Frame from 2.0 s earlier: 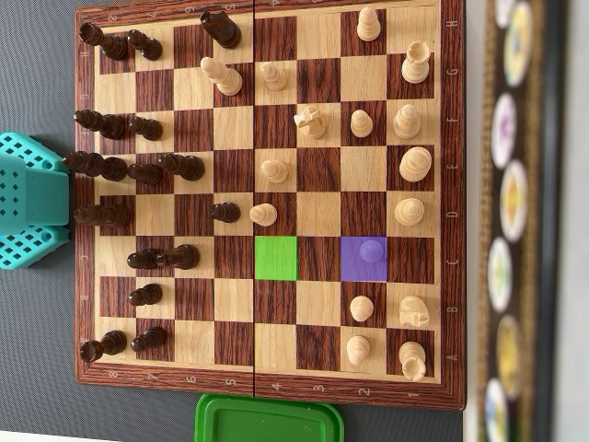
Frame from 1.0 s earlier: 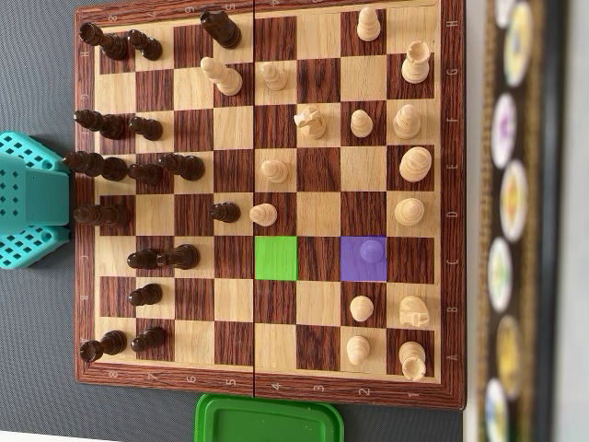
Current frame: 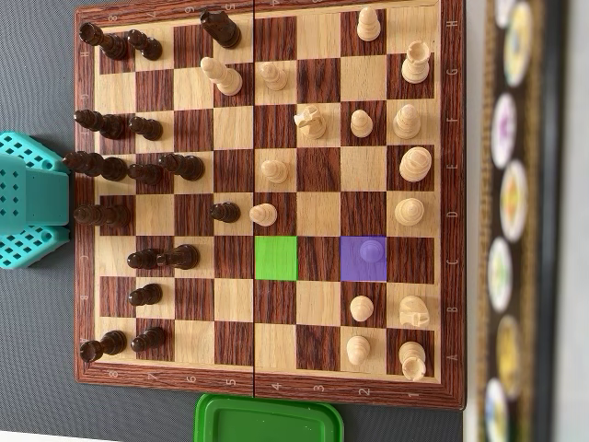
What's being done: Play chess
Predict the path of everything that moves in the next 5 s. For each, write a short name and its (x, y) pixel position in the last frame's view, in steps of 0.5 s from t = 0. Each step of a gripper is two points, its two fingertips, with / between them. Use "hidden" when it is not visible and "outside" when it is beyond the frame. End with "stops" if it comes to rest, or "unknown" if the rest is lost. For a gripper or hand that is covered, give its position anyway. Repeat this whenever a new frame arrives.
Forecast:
gripper: outside outside outside outside outside (88, 155)/(85, 172) (130, 173)/(130, 187) (212, 183)/(213, 197) (291, 199)/(291, 212) (320, 219)/(320, 240) (346, 235)/(345, 261)

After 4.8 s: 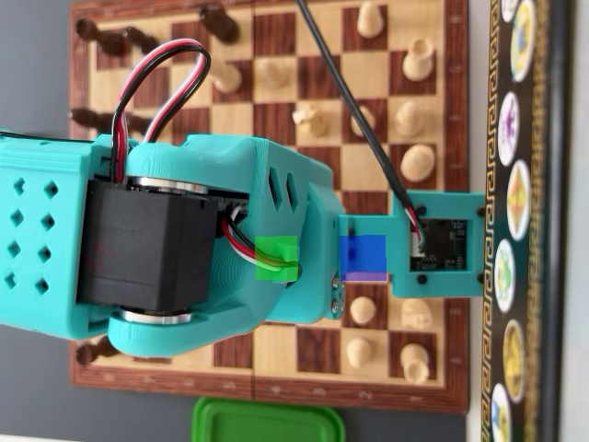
gripper: (343, 232)/(342, 254) (346, 235)/(345, 263) (348, 235)/(347, 262) (373, 240)/(371, 266) (386, 242)/(385, 268) (385, 242)/(385, 262) (385, 242)/(385, 248) (386, 243)/(386, 249) (364, 246)/(364, 252) (322, 252)/(322, 258) (283, 256)/(282, 262)

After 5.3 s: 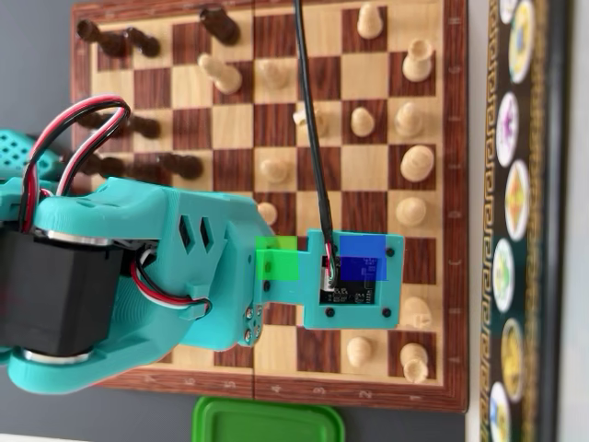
gripper: (274, 254)/(274, 260) (274, 252)/(273, 258) (279, 251)/(278, 257) (281, 249)/(281, 257) (282, 247)/(281, 266) (283, 245)/(281, 266) (242, 241)/(240, 264) (223, 239)/(220, 263) (231, 229)/(228, 256) (209, 224)/(203, 257) (83, 208)/(77, 251)

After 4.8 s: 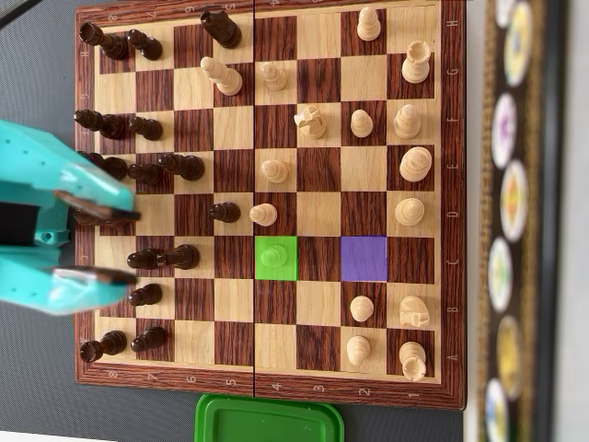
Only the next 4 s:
gripper: (150, 218)/(145, 256) outside outside outside outside outside stops

